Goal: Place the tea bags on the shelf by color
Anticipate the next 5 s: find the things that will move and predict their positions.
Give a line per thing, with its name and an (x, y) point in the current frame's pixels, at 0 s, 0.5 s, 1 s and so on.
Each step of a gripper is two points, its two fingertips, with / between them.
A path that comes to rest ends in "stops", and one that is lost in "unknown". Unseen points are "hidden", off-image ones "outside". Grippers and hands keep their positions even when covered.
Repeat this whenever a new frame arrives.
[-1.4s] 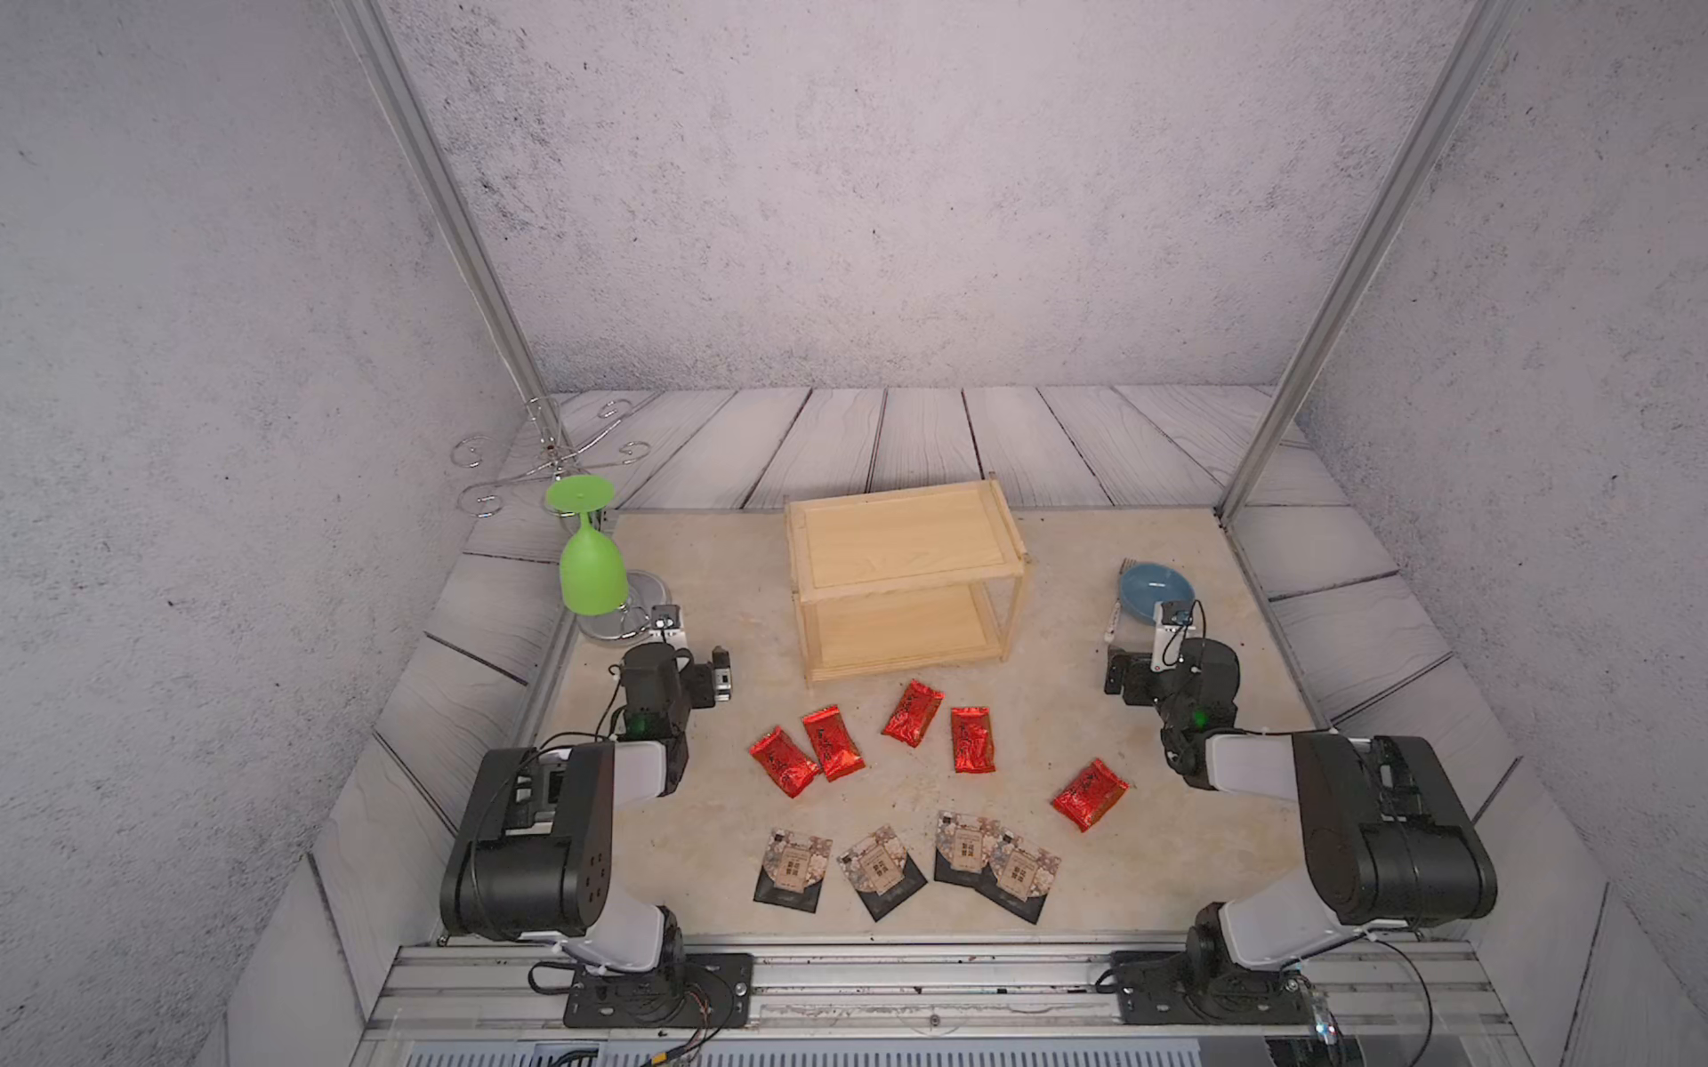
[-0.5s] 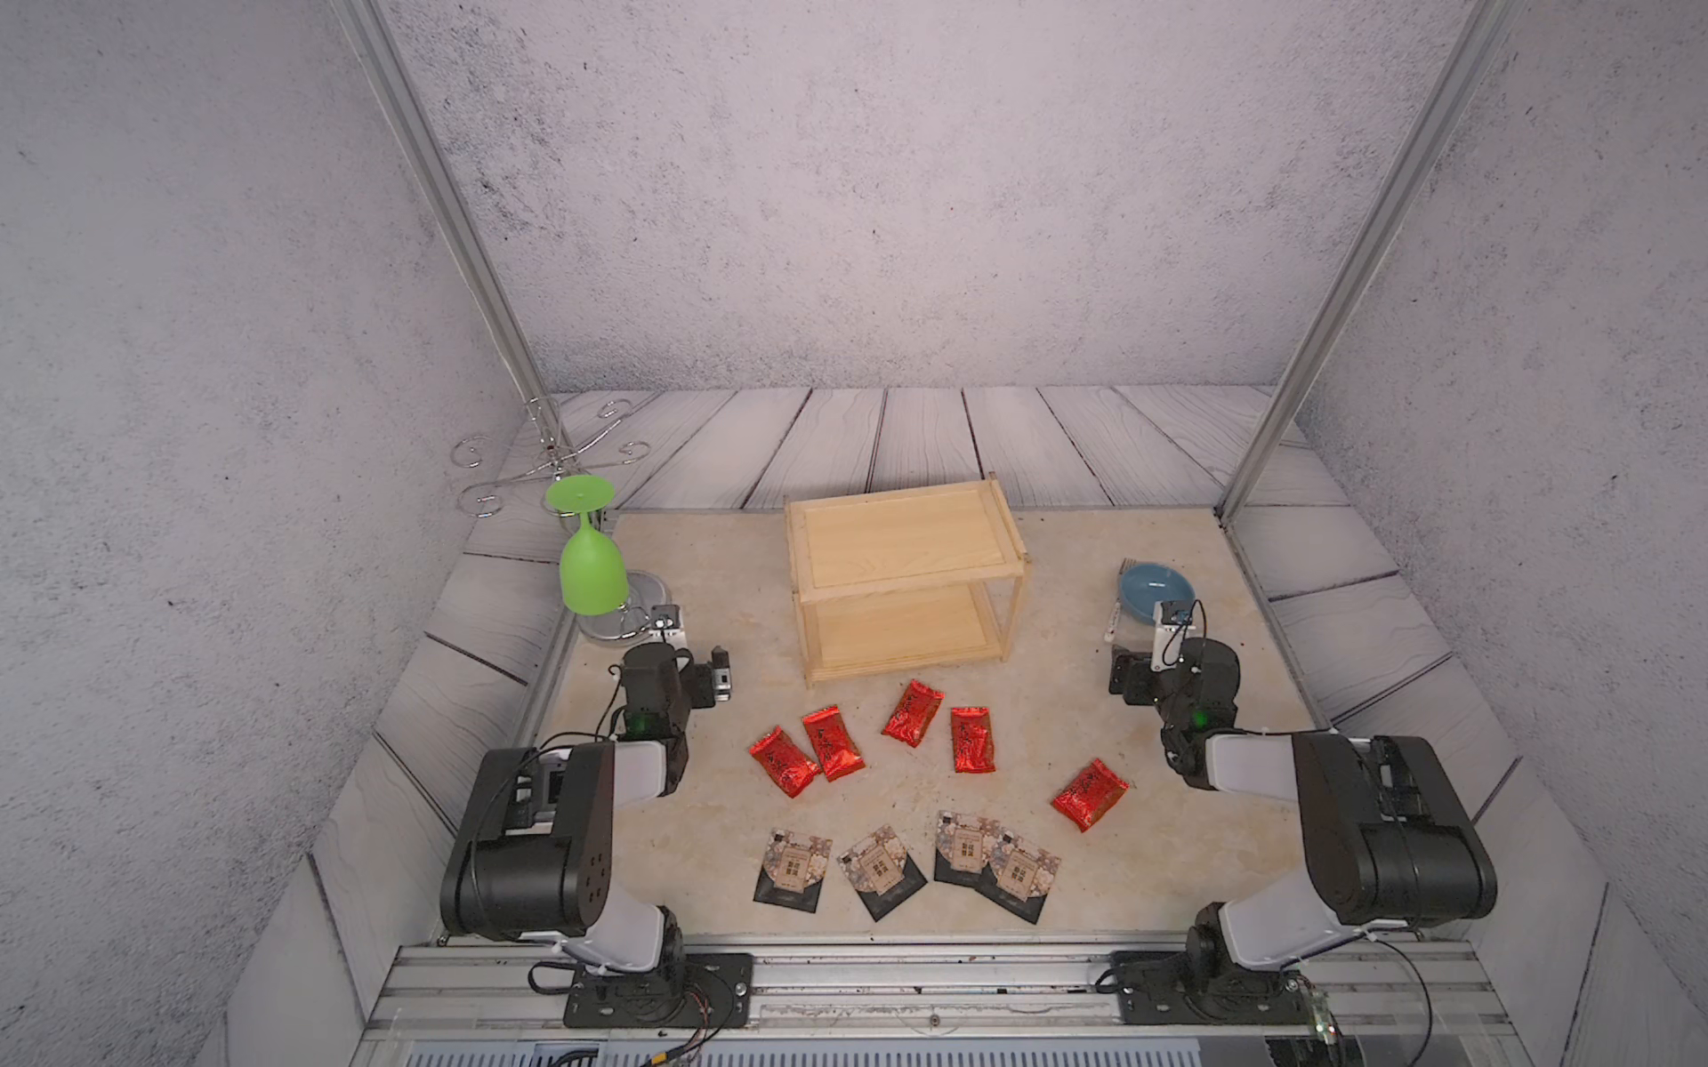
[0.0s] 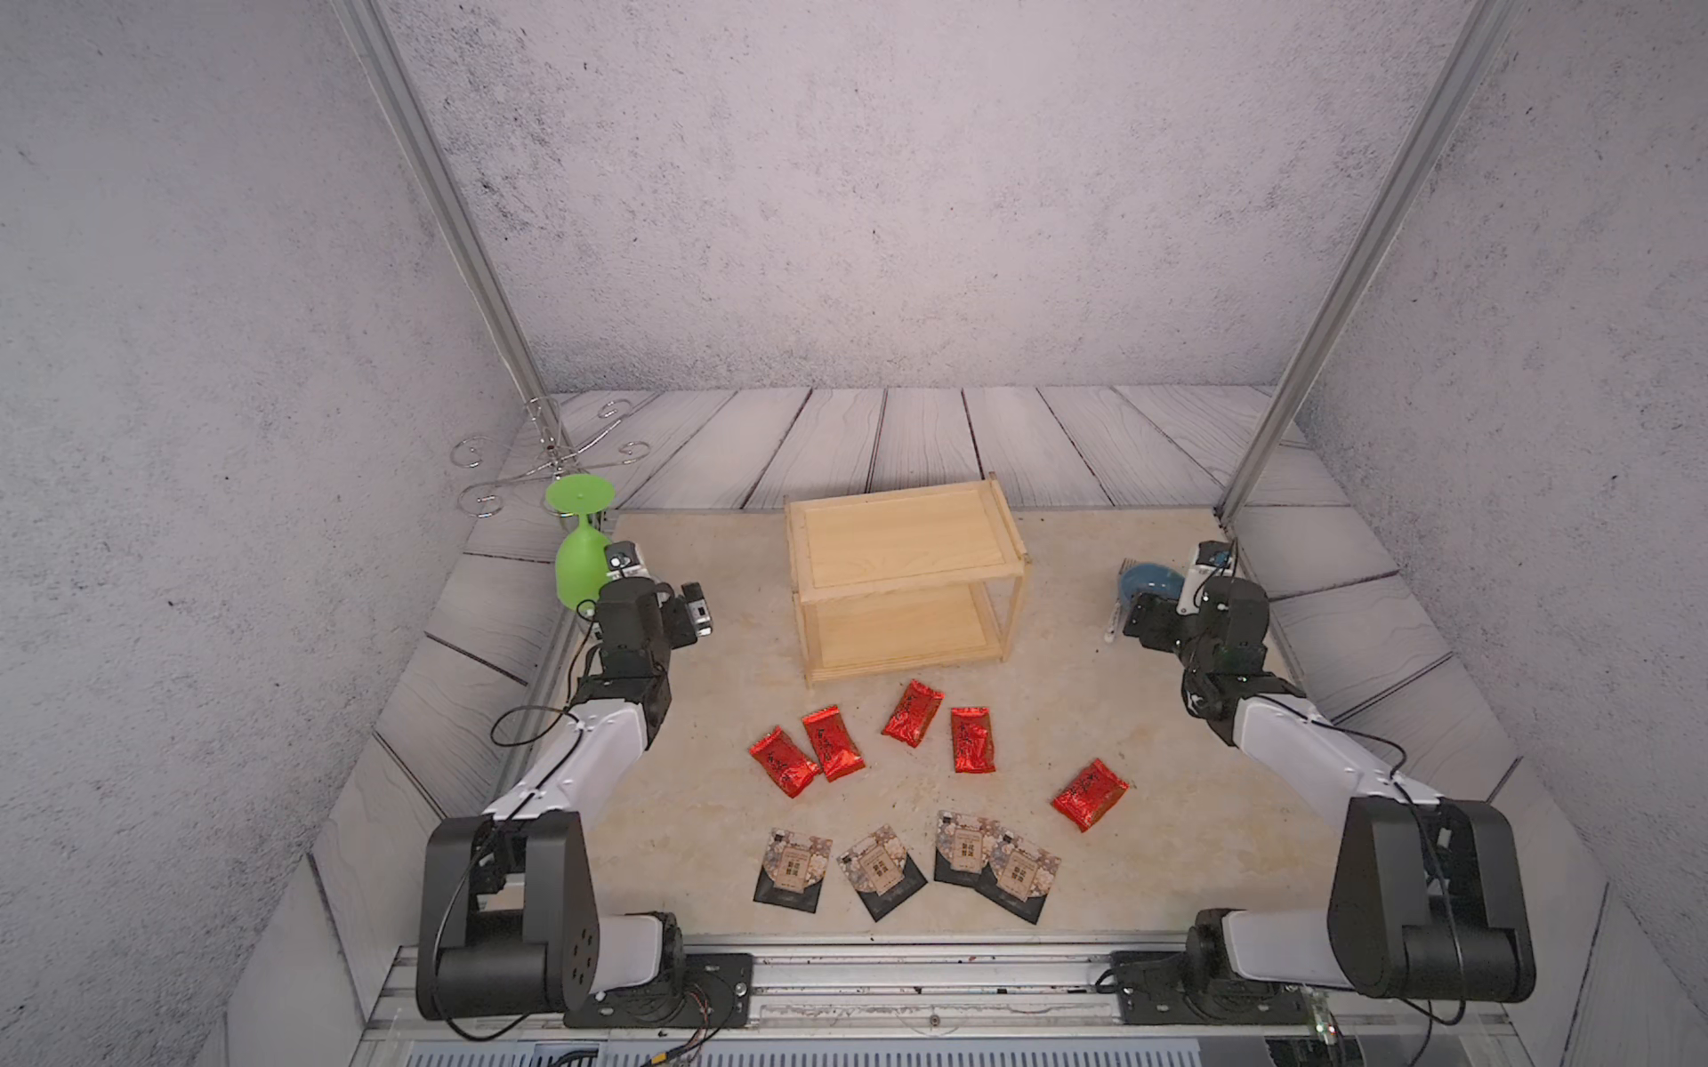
red tea bag: (1089, 792) (1089, 792) (1089, 792) (1089, 792) (1089, 792) (1089, 792) (1089, 792) (1089, 792) (1089, 792) (1095, 794) (1099, 758)
robot's left gripper: (623, 606)/(690, 588) (728, 571)/(786, 548) (780, 561)/(826, 540) (802, 527)/(843, 507) (793, 520)/(842, 498) (730, 519)/(793, 496) (721, 671)/(787, 650) (720, 696)/(789, 681) stops
robot's right gripper: (1131, 593)/(1192, 605) (1068, 547)/(1110, 565) (1001, 561)/(1032, 569) (1003, 543)/(1028, 550) (1001, 534)/(1030, 542) (1068, 546)/(1118, 558) (1102, 717)/(1160, 737) (1079, 782)/(1141, 809) (1066, 777)/(1122, 801) (1070, 792)/(1116, 812) (1083, 781)/(1121, 794)

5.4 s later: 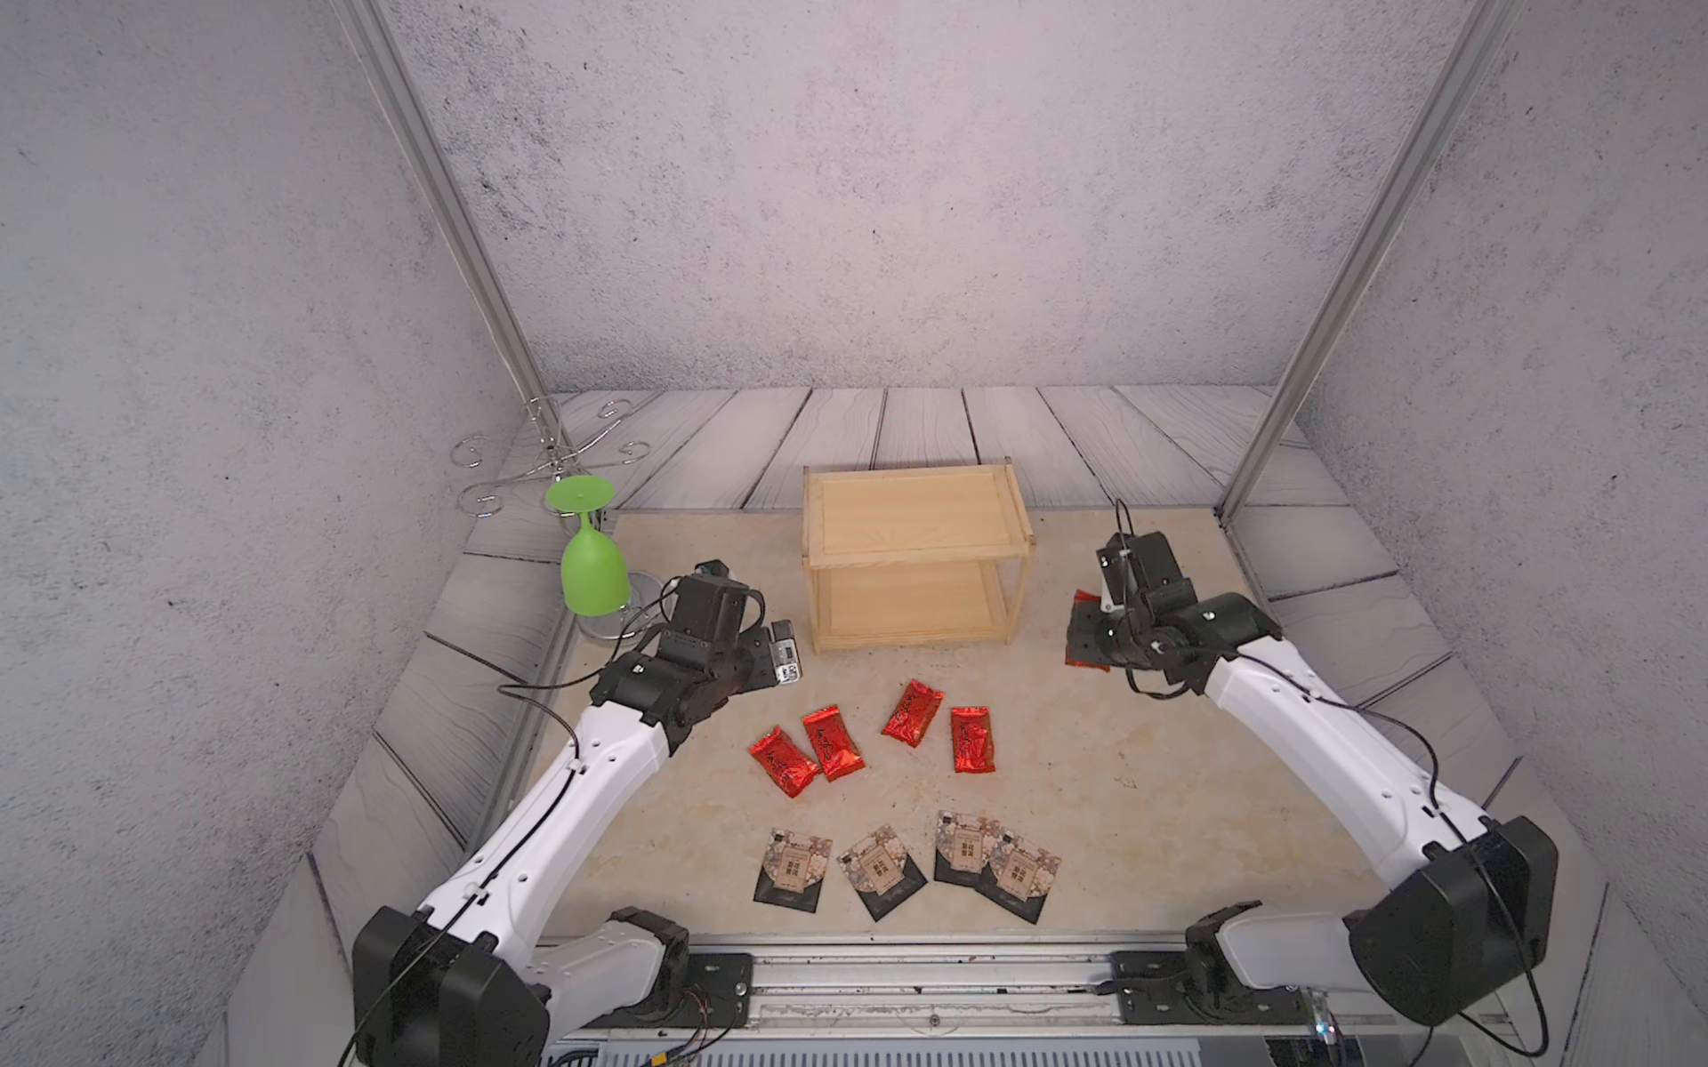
red tea bag: (1089, 630) (1041, 512) (1028, 511) (1016, 510) (1004, 510) stops
robot's right gripper: (1068, 633)/(1103, 638) (1021, 520)/(1052, 517) (992, 516)/(1021, 513) (990, 515)/(1025, 512) (986, 516)/(1031, 512) (989, 504)/(1040, 500) (1005, 500)/(1048, 497) (997, 522)/(1031, 519) stops

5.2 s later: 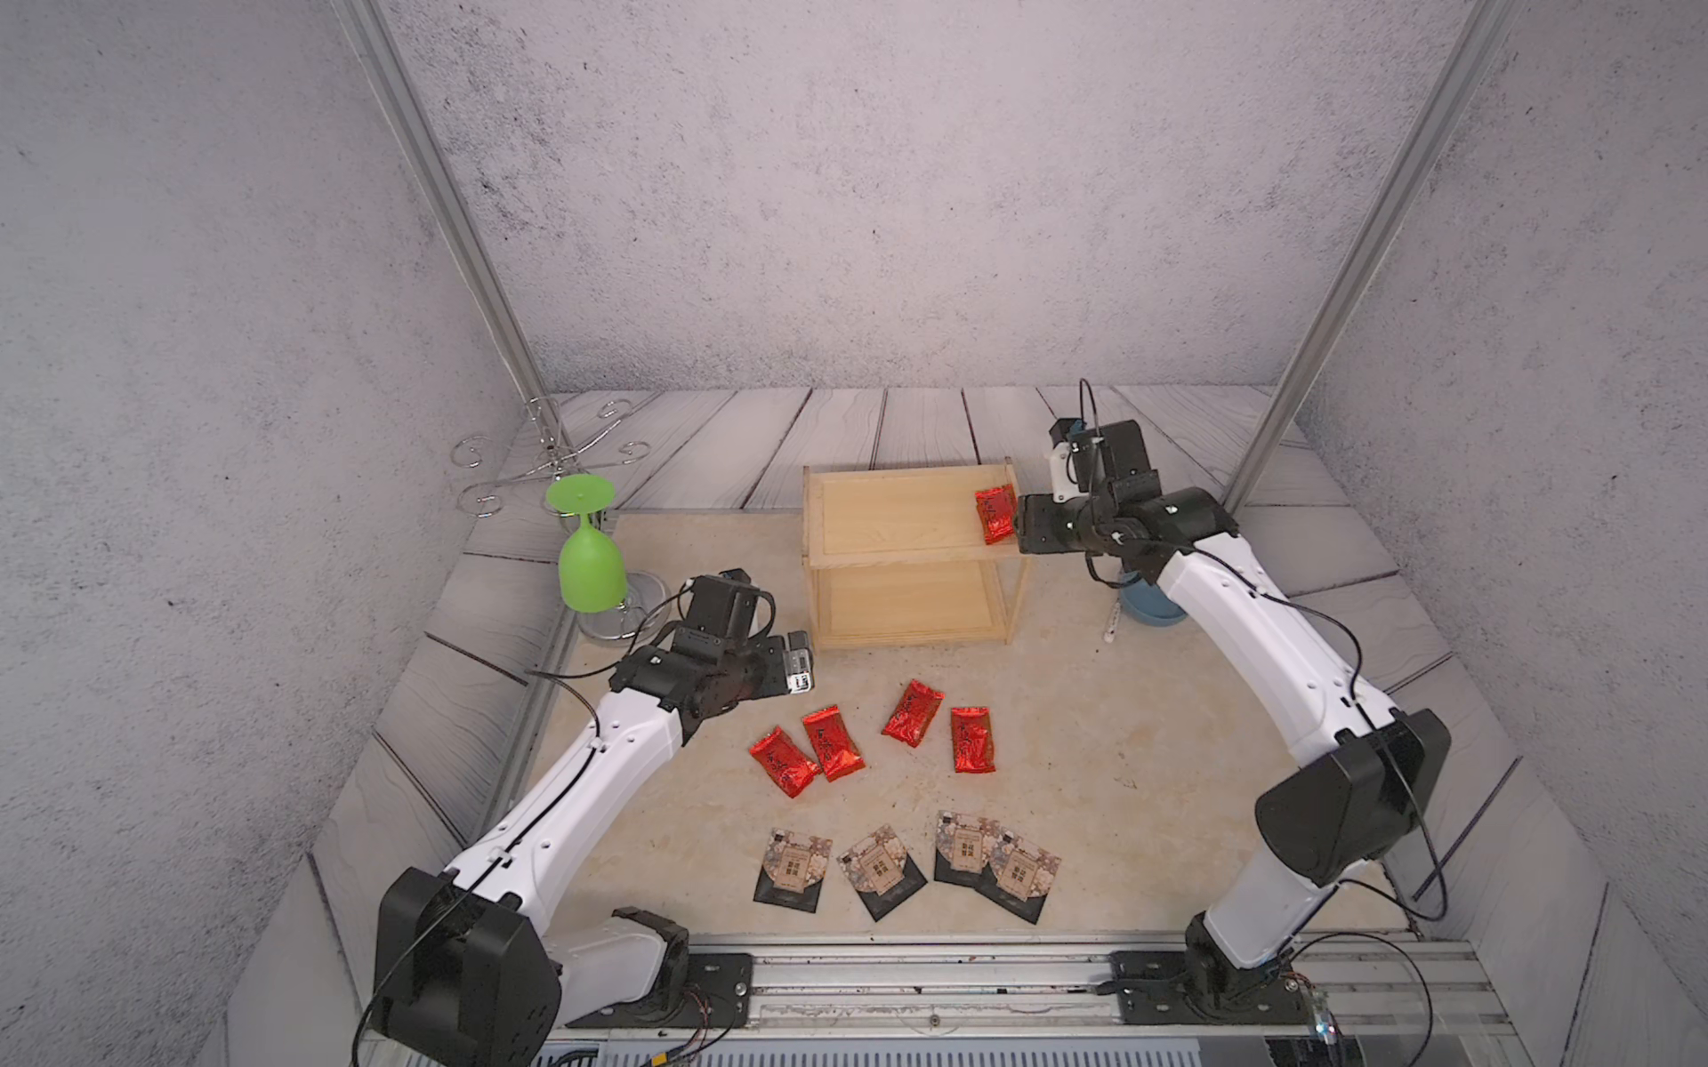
red tea bag: (971, 739) (971, 739) (971, 739) (974, 739) (987, 724) (990, 602) (970, 523) stops
robot's left gripper: (743, 672)/(810, 660) (737, 687)/(804, 674) (728, 707)/(798, 695) (723, 709)/(793, 697) (723, 709)/(794, 697) (729, 693)/(799, 679) (739, 689)/(807, 675) (740, 691)/(807, 678) (738, 691)/(806, 678) (737, 691)/(805, 677) (754, 689)/(814, 680)
robot's right gripper: (1011, 522)/(1054, 520) (990, 709)/(1034, 705) (956, 730)/(1006, 727) (951, 743)/(996, 741) (965, 734)/(998, 732) (995, 619)/(1029, 618) (953, 523)/(985, 520) (945, 507)/(978, 504) (943, 513)/(977, 510) (941, 513)/(979, 509) (963, 528)/(1004, 525)

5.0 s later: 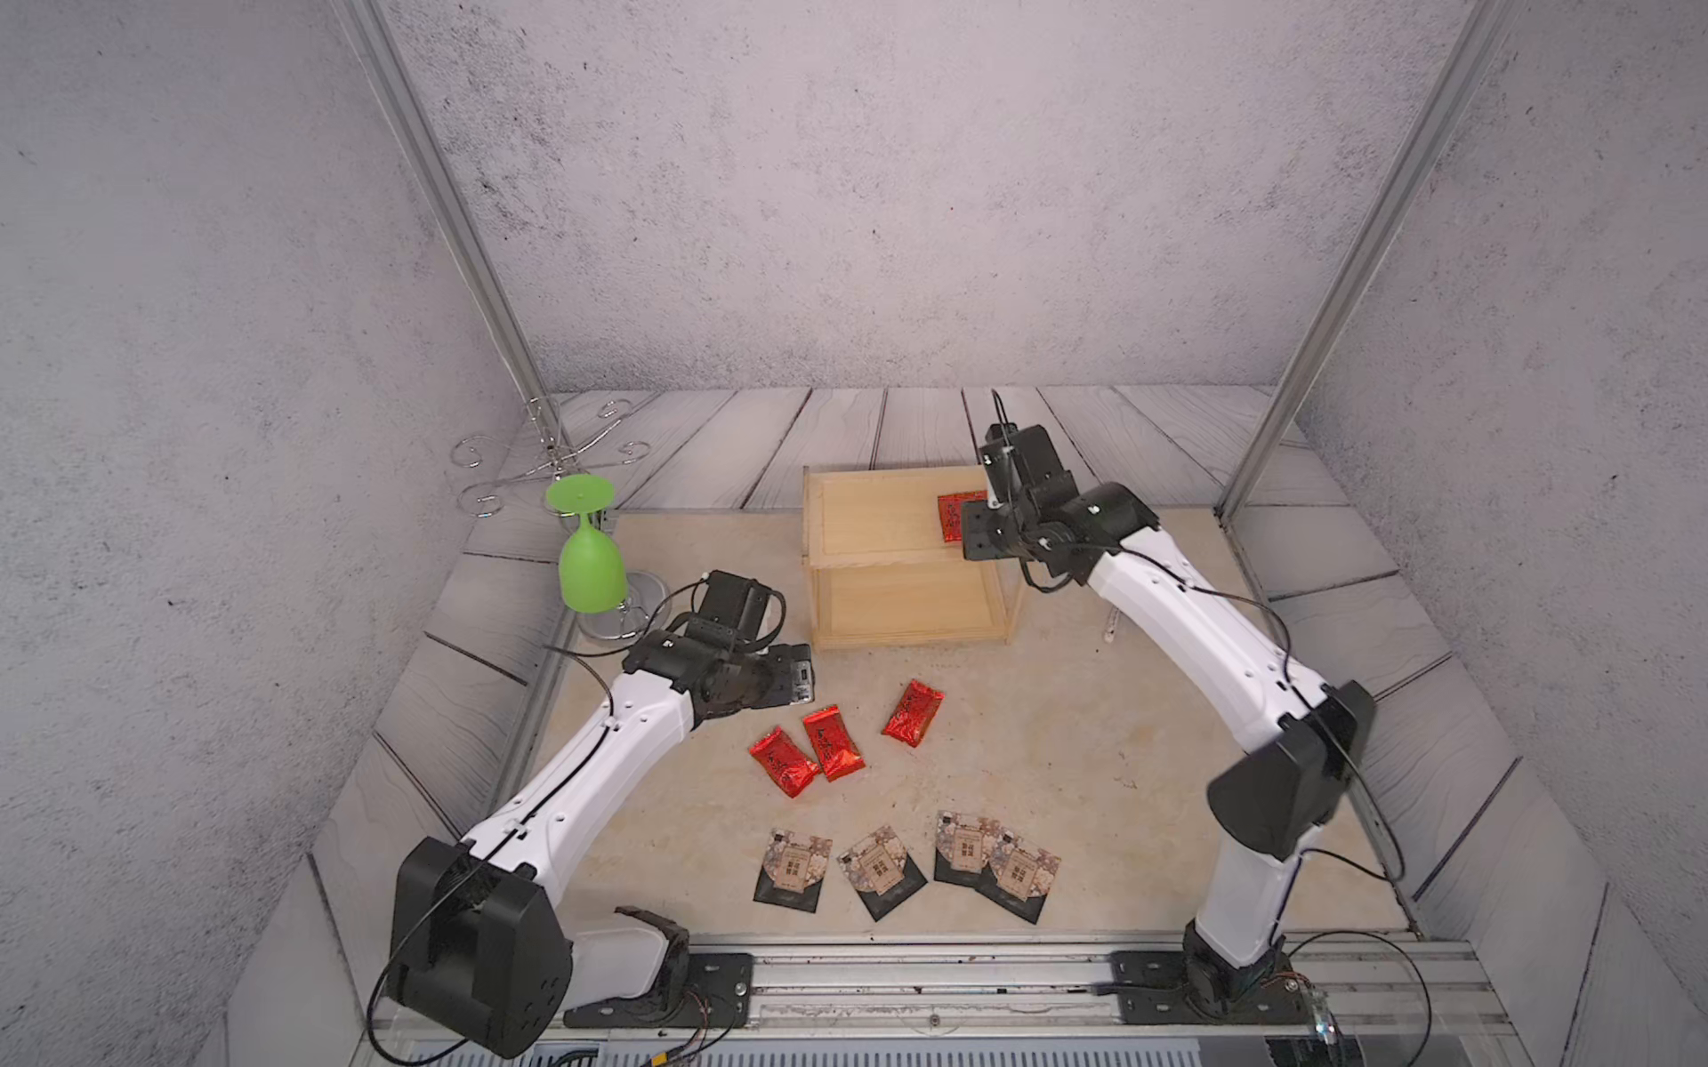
red tea bag: (913, 712) (913, 712) (913, 712) (913, 712) (911, 712) (908, 710) (899, 686) (891, 614) (896, 541) (907, 522) (916, 520)
robot's left gripper: (754, 689)/(814, 680) (845, 668)/(905, 681) (877, 685)/(939, 709) (885, 707)/(934, 726) (889, 710)/(932, 726) (892, 712)/(929, 724) (888, 700)/(920, 709) (864, 571)/(901, 572) (882, 532)/(913, 530) (897, 521)/(927, 516) (904, 523)/(936, 516)
robot's right gripper: (963, 528)/(1004, 525) (1016, 675)/(1055, 672) (1027, 682)/(1067, 678) (1039, 684)/(1077, 681) (1039, 682)/(1077, 679) (1039, 681)/(1077, 679) stops

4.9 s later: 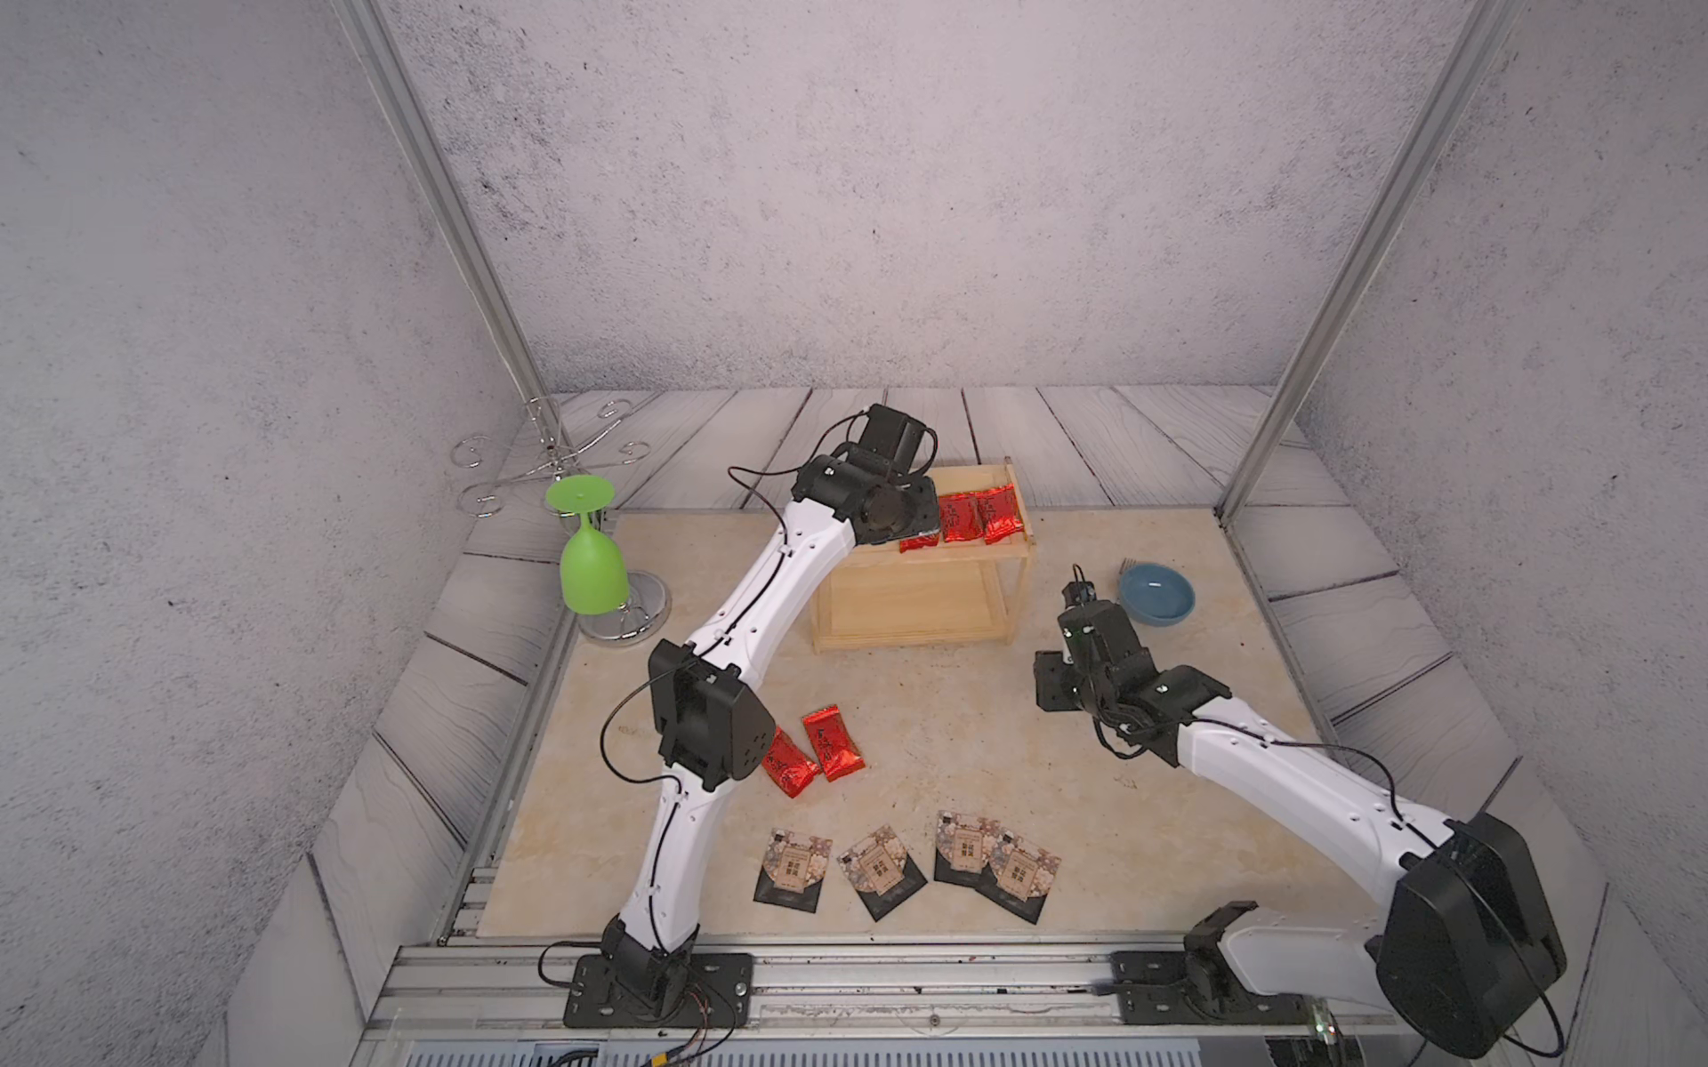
red tea bag: (833, 742) (833, 742) (833, 742) (833, 742) (833, 742) (833, 742) (833, 742) (834, 742) (836, 739) (843, 684) (856, 571)
robot's left gripper: (903, 522)/(935, 515) (901, 525)/(940, 516) (879, 525)/(922, 515) (804, 662)/(845, 647) (810, 710)/(852, 694) (809, 738)/(855, 720) (810, 747)/(856, 730) (816, 753)/(855, 738) (825, 750)/(853, 741) (830, 693)/(859, 688) (843, 548)/(875, 546)

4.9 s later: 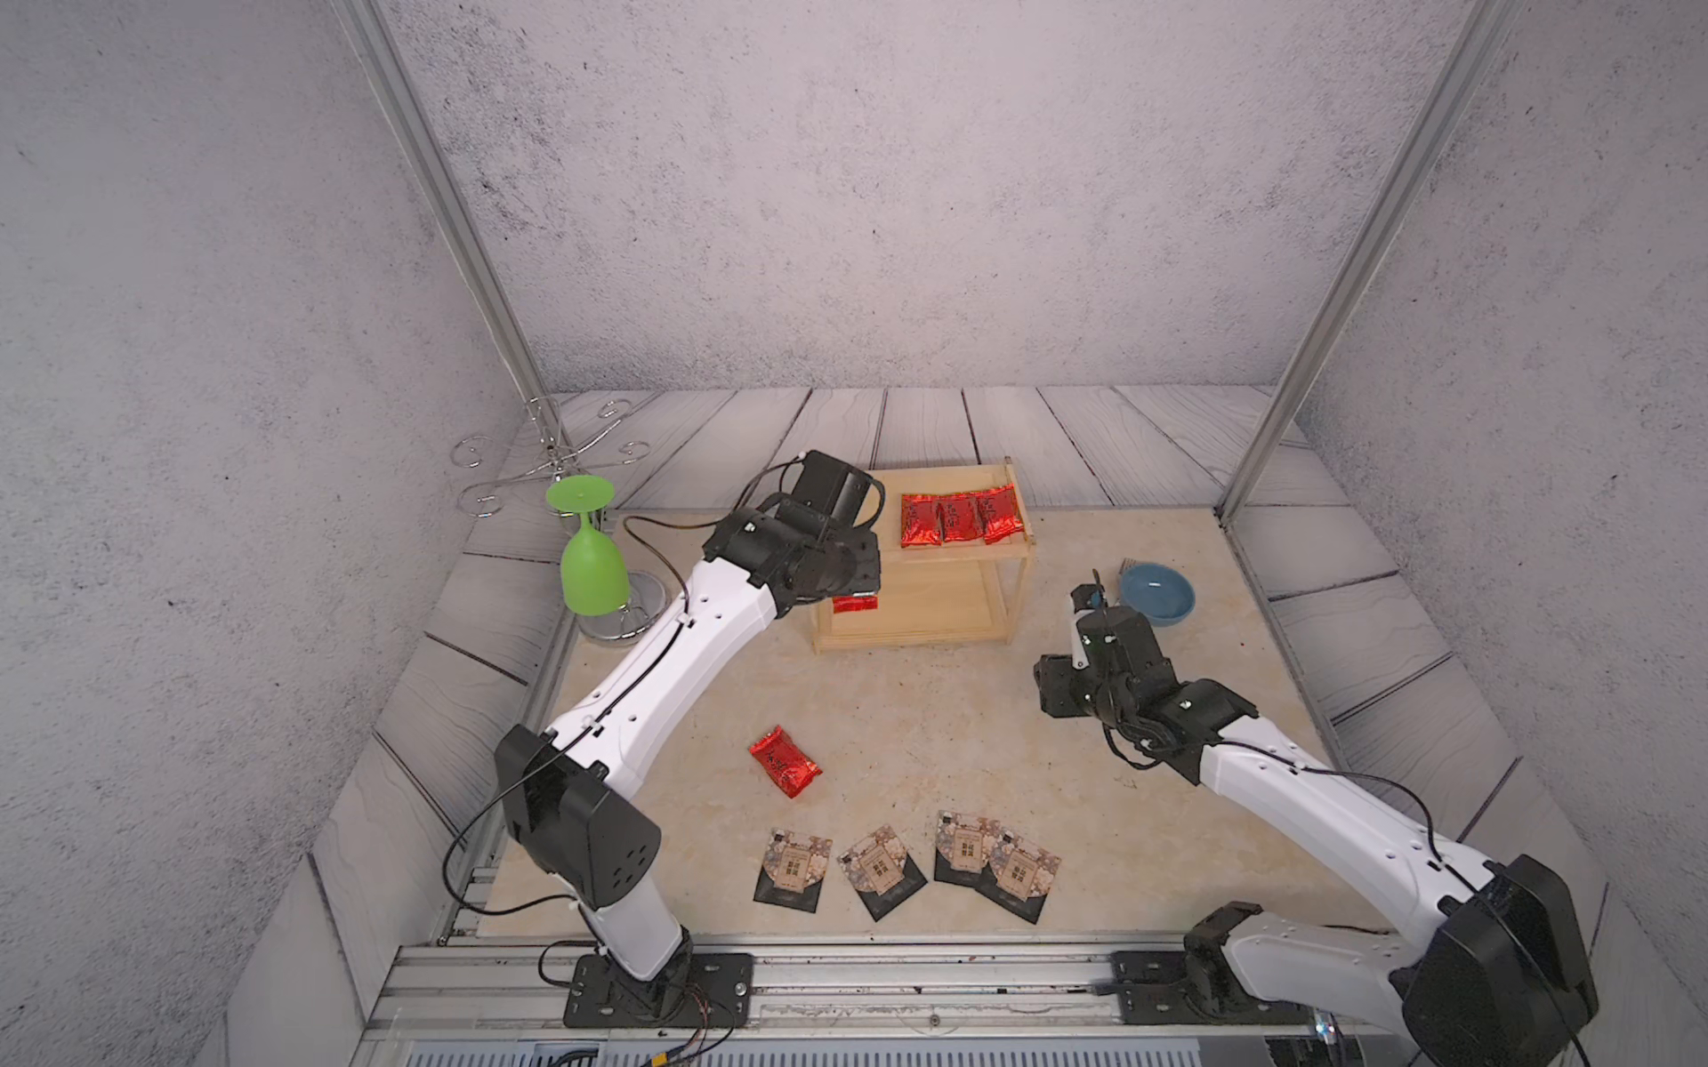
red tea bag: (854, 579) (864, 541) (874, 527) stops
red tea bag: (782, 760) (782, 760) (782, 760) (782, 760) (782, 760) (782, 760) (782, 760) (783, 752) (784, 743) (784, 733) (801, 631)
robot's left gripper: (839, 571)/(870, 569) (854, 530)/(884, 529) (861, 521)/(890, 519) (860, 522)/(897, 517) (816, 540)/(859, 530) (758, 717)/(798, 695) (769, 770)/(812, 739) (763, 779)/(812, 742) (771, 778)/(806, 752) (770, 759)/(802, 739) (761, 615)/(799, 606)

